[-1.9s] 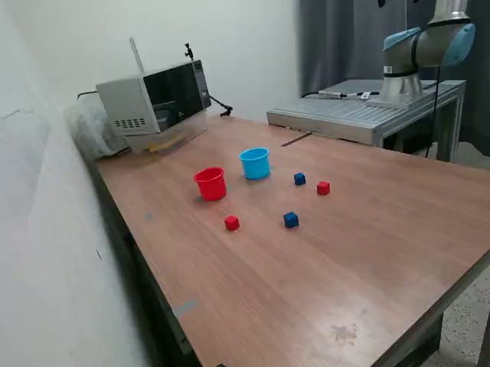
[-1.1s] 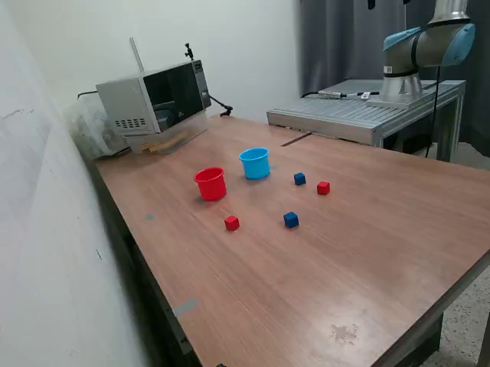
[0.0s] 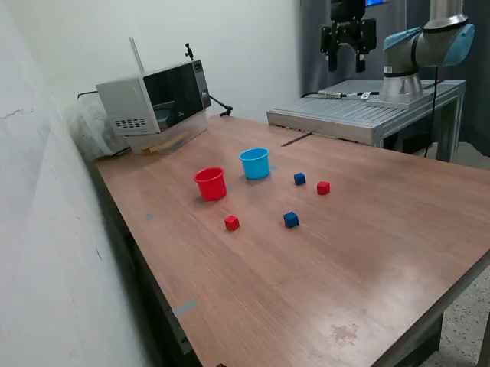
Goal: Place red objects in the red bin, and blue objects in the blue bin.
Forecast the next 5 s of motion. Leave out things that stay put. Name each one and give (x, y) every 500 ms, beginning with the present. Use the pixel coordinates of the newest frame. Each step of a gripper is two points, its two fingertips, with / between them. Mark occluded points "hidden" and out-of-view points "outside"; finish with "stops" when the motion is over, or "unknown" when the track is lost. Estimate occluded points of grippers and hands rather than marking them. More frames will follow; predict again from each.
blue cube: (299, 179) (299, 179) (299, 179) (299, 179) (299, 179) (299, 179) (299, 179) (299, 172) (291, 147) (271, 137) hidden
gripper: (334, 72)/(359, 73) (304, 125)/(321, 132) (300, 147)/(315, 157) (296, 156)/(308, 167) (295, 161)/(306, 173) (294, 164)/(304, 176) (299, 173)/(304, 178) (303, 175)/(303, 175) (297, 143)/(297, 143) (269, 136)/(269, 136) (256, 140)/(256, 140)

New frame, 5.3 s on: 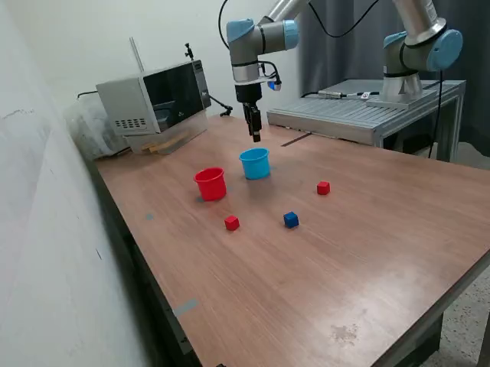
blue cube: (291, 219) (291, 219) (291, 219) (291, 219) (291, 219) (291, 219) (291, 219) (291, 220) (292, 220) (289, 212) (283, 192)
gripper: (256, 139)/(256, 139) (258, 105)/(266, 111) (302, 62)/(326, 62) (304, 68)/(331, 66) (291, 157)/(312, 168) (287, 191)/(306, 206) (286, 201)/(304, 216) (289, 211)/(297, 217) (294, 217)/(294, 217) (293, 217)/(293, 217) (286, 189)/(286, 189)

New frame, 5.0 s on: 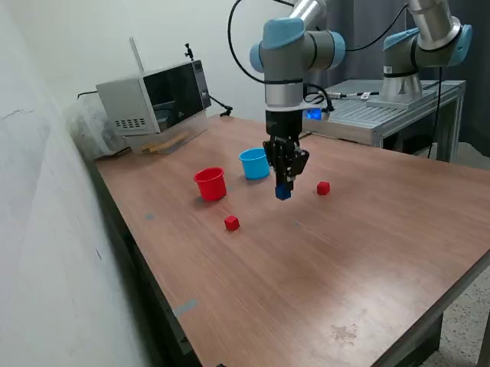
blue cube: (283, 192) (273, 173) (263, 154) (257, 142) hidden hidden hidden hidden hidden hidden hidden
gripper: (286, 189)/(286, 189) (270, 143)/(270, 143) (256, 137)/(256, 137) (259, 139)/(259, 139) (258, 125)/(267, 133) (286, 86)/(311, 88) (325, 71)/(360, 69) (325, 125)/(360, 126) (319, 157)/(351, 159) (316, 168)/(347, 172) (318, 177)/(348, 181)

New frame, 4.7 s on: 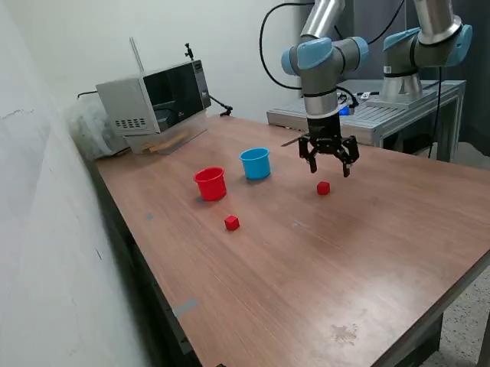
red cube: (323, 188) (323, 188) (323, 188) (323, 188) (322, 184) (317, 163) (306, 135) (256, 128) (213, 141) (210, 156) (209, 164)
gripper: (317, 172)/(347, 175) (318, 179)/(348, 183) (317, 180)/(346, 184) (310, 182)/(338, 186) (318, 186)/(329, 188) (322, 182)/(322, 182) (314, 133)/(314, 133) (247, 122)/(247, 122) (213, 148)/(213, 148) (212, 165)/(212, 165) (211, 166)/(211, 166)

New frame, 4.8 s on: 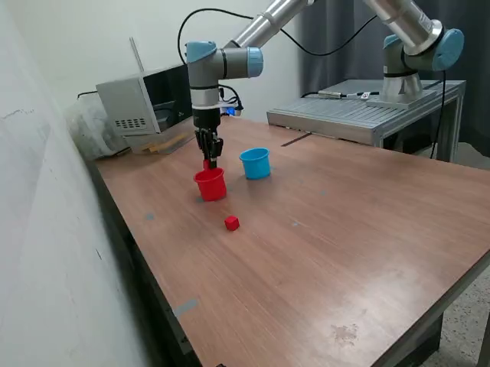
red cube: (232, 223) (232, 223) (232, 223) (232, 223) (232, 223) (232, 223) (232, 223) (232, 223) (232, 223) (231, 222) (223, 172)
gripper: (211, 166)/(211, 166) (206, 156)/(219, 165) (219, 112)/(240, 117) (254, 65)/(287, 66) (246, 130)/(277, 135) (235, 190)/(260, 201) (225, 204)/(246, 216) (222, 210)/(242, 223) (225, 218)/(233, 223) (230, 222)/(230, 222) (222, 173)/(222, 173)

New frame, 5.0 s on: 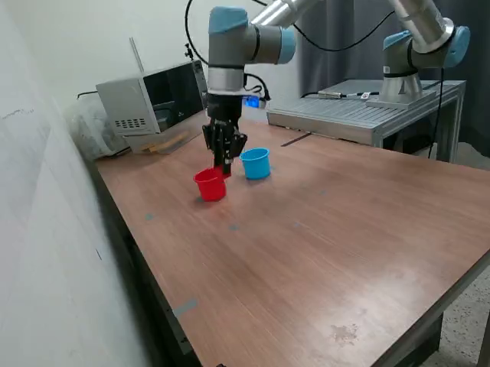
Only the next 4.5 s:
red cube: (223, 172) (216, 171) (209, 169) hidden hidden hidden hidden hidden hidden hidden
gripper: (222, 173)/(222, 173) (205, 149)/(205, 149) (205, 163)/(205, 163) (209, 172)/(209, 172) (206, 136)/(219, 144) (251, 60)/(271, 62) (329, 11)/(358, 8) (372, 12)/(403, 9) stops

